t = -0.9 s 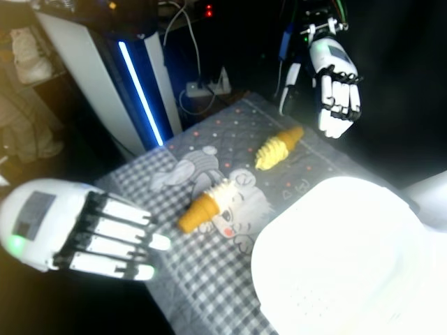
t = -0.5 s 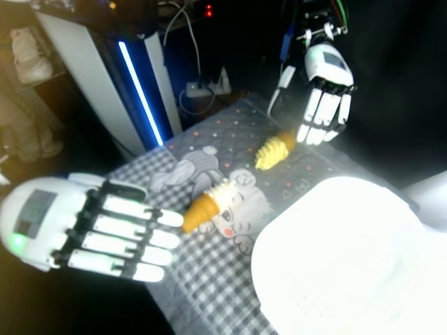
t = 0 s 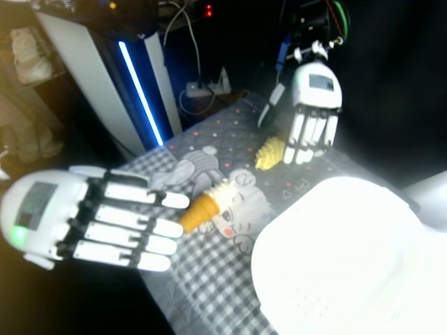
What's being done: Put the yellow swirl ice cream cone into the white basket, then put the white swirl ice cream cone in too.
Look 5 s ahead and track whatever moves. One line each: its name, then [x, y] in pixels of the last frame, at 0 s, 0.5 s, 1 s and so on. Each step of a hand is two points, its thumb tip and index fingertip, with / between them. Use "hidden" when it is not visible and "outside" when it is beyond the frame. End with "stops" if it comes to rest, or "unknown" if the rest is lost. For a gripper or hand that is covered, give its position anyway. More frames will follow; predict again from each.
yellow swirl ice cream cone: [279, 148] [279, 148] [279, 148] [299, 133] [348, 190] [352, 289] [350, 306] [346, 303] stops
white swirl ice cream cone: [208, 206] [208, 206] [208, 206] [208, 206] [208, 206] [208, 206] hidden hidden hidden [207, 207] [204, 216]
left robot hand: [148, 181]/[187, 202] [147, 184]/[187, 205] [147, 186]/[185, 208] [147, 188]/[186, 210] [159, 188]/[198, 206] [168, 181]/[209, 197] [178, 181]/[221, 193] [188, 182]/[233, 190] [200, 186]/[243, 192] [203, 190]/[233, 192] [193, 204]/[218, 209]
right robot hand: [260, 126]/[286, 163] [262, 137]/[286, 174] [263, 140]/[282, 168] [281, 126]/[312, 154] [318, 184]/[381, 214] [307, 181]/[374, 228] [296, 155]/[359, 194] [286, 124]/[342, 148] [283, 111]/[336, 130] [282, 114]/[335, 134] [280, 117]/[331, 140]

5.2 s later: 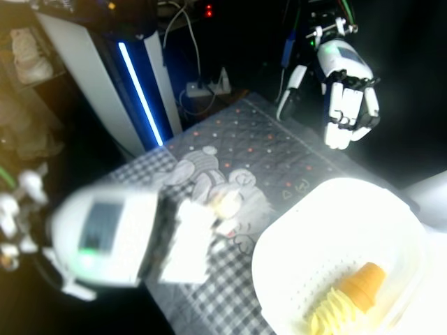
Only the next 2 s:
white swirl ice cream cone: [203, 222] [307, 188] hidden hidden [348, 255]
left robot hand: [185, 213]/[212, 220] [290, 178]/[328, 186] [321, 206]/[388, 217] [262, 142]/[339, 130] [203, 78]/[290, 43]
right robot hand: [279, 119]/[329, 144] [279, 114]/[323, 135] [278, 118]/[312, 139] [292, 93]/[335, 102] [305, 68]/[359, 64]

